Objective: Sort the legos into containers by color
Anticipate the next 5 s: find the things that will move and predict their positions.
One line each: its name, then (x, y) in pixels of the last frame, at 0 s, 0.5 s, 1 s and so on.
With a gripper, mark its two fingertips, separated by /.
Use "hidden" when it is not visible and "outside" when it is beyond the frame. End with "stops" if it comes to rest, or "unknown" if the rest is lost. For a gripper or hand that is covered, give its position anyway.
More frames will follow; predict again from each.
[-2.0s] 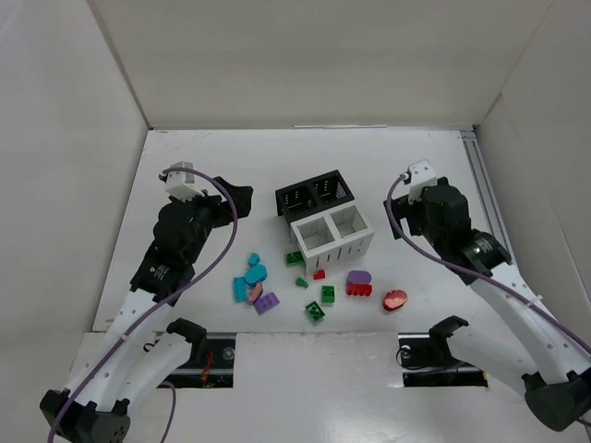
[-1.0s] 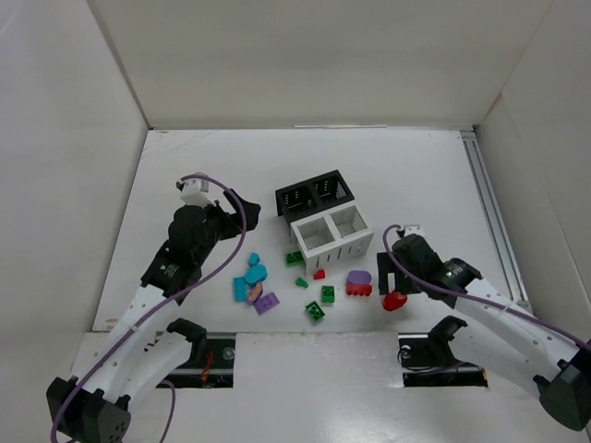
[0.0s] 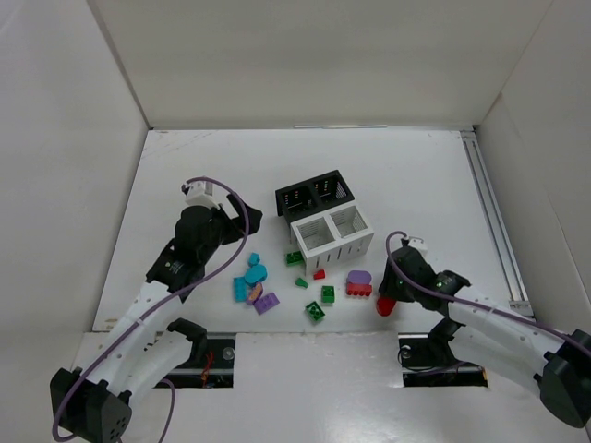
red oval lego: (386, 304) (396, 307) (396, 307) hidden hidden (348, 234) stops
robot's left gripper: (231, 221)/(260, 212) (233, 222)/(261, 213) (236, 224)/(264, 216) (238, 226)/(265, 218) (240, 241)/(266, 231) (239, 257)/(265, 244) (244, 263)/(271, 252) (262, 275)/(291, 271) (261, 271)/(290, 267) (262, 268)/(290, 265) (265, 270)/(293, 268)
robot's right gripper: (380, 289)/(392, 291) (387, 263)/(393, 263) (385, 300)/(406, 300) (380, 279)/(395, 276) (343, 217)/(356, 207) (337, 219)/(358, 201) (360, 239)/(383, 222) (353, 291)/(375, 279) (350, 275)/(375, 272) (349, 270)/(374, 277) (342, 268)/(366, 278)

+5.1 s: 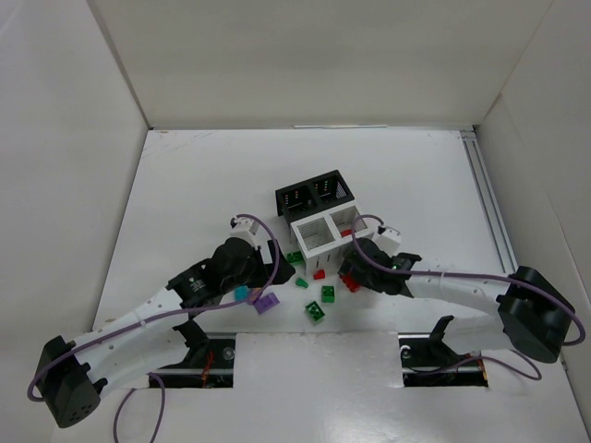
long red brick: (350, 281) (354, 281) (356, 281) (357, 282) (358, 283) (355, 292) (326, 323) stops
green brick: (328, 294) (328, 294) (328, 294) (328, 294) (328, 294) (318, 293) (274, 284) stops
green brick: (315, 312) (315, 312) (315, 312) (315, 312) (315, 312) (308, 313) (278, 319) stops
robot's right gripper: (343, 268)/(365, 278) (349, 268)/(375, 275) (353, 267)/(379, 274) (350, 266)/(376, 277) (352, 266)/(376, 276) (356, 267)/(378, 277) (357, 267)/(377, 273) (367, 242)/(390, 243) (324, 214)/(345, 203) (305, 220)/(323, 206) (300, 229)/(320, 209)

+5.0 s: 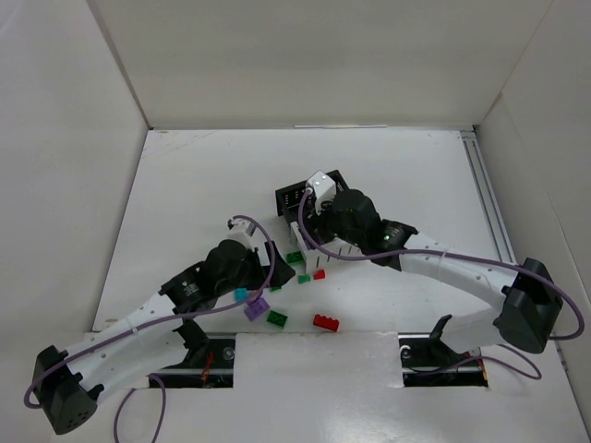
long red brick: (326, 323) (326, 323) (326, 323) hidden hidden (331, 318) (330, 319) (330, 319) hidden hidden (349, 229)
robot's left gripper: (266, 273)/(294, 271) (292, 318)/(319, 332) (306, 314)/(332, 329) (317, 312)/(337, 326) (327, 316)/(335, 322) (348, 242)/(360, 247) (327, 298)/(345, 313) (335, 311)/(340, 315) (352, 252)/(359, 255) (353, 191)/(361, 194) (348, 201)/(364, 208)
robot's right gripper: (299, 228)/(319, 209) (333, 230)/(358, 211) (357, 240)/(384, 222) (365, 242)/(393, 225) (371, 243)/(400, 228) (399, 250)/(432, 244) (404, 252)/(437, 248) (404, 254)/(438, 249) (413, 253)/(447, 250) (416, 250)/(452, 248) (404, 251)/(439, 245)

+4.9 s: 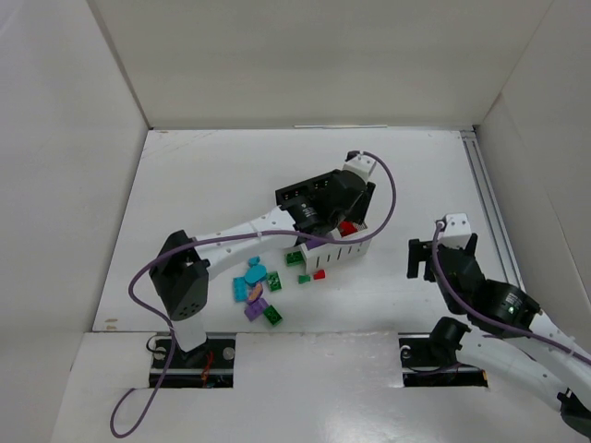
small red lego: (319, 274) (319, 274) (319, 274) hidden hidden hidden hidden hidden hidden hidden (345, 228)
robot's left gripper: (349, 199)/(363, 205) (310, 209)/(345, 219) (276, 242)/(311, 243) (264, 255)/(297, 253) (259, 261)/(291, 258) (256, 264)/(288, 260) (254, 269)/(285, 263) (250, 279)/(281, 268) (251, 280)/(281, 270) (249, 290)/(278, 279) (251, 294)/(271, 288)
robot's right gripper: (410, 251)/(446, 247) (355, 268)/(378, 250) (328, 277)/(347, 263) (313, 280)/(334, 271) (306, 276)/(321, 271) (312, 282)/(322, 279) (331, 273)/(342, 269) (360, 228)/(373, 225) (351, 212)/(362, 207) (336, 218)/(359, 206) (353, 220)/(377, 210)

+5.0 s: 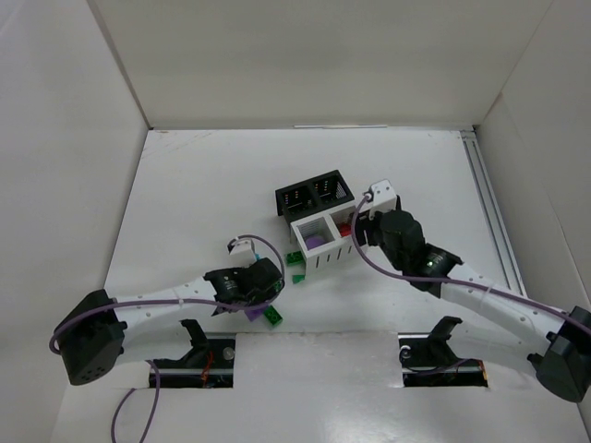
purple rectangular brick: (256, 309) (258, 311) (258, 311) (258, 311) (258, 311) hidden hidden hidden hidden (308, 240) (309, 238)
purple lego with orange print: hidden hidden (315, 209) (315, 240) (315, 243) (315, 243) (315, 243) (315, 243) (315, 243) hidden hidden
robot's left gripper: (253, 293)/(269, 289) (262, 287)/(268, 285) (302, 224)/(309, 223) (307, 219)/(329, 220) (248, 235)/(281, 223) (223, 261)/(253, 241) (221, 265)/(250, 245) (222, 267)/(251, 247) (220, 266)/(249, 246) (236, 267)/(266, 253) (254, 275)/(285, 266)
robot's right gripper: (354, 220)/(378, 210) (357, 223)/(382, 213) (378, 231)/(412, 221) (376, 244)/(407, 226) (295, 306)/(293, 271) (254, 322)/(244, 293) (255, 327)/(247, 303) (252, 316)/(249, 305) (247, 295)/(244, 282) (297, 234)/(300, 222) (305, 245)/(313, 215)

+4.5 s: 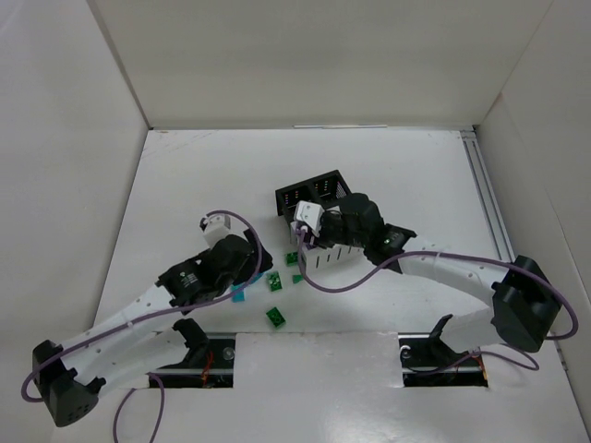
robot's left gripper: (240, 269)/(270, 256) (255, 277)/(286, 269) (260, 291)/(290, 286) (268, 282)/(282, 279) (271, 262)/(280, 259) (290, 188)/(300, 185) (278, 202)/(311, 195) (231, 234)/(263, 218) (228, 244)/(260, 227) (227, 245)/(257, 228) (229, 264)/(258, 248)
robot's right gripper: (298, 234)/(301, 222) (306, 245)/(315, 213) (326, 244)/(340, 210) (341, 246)/(359, 214) (352, 246)/(372, 215) (355, 248)/(375, 218) (335, 265)/(347, 230) (280, 334)/(280, 298) (271, 331)/(280, 300) (277, 316)/(281, 304) (290, 228)/(297, 216)

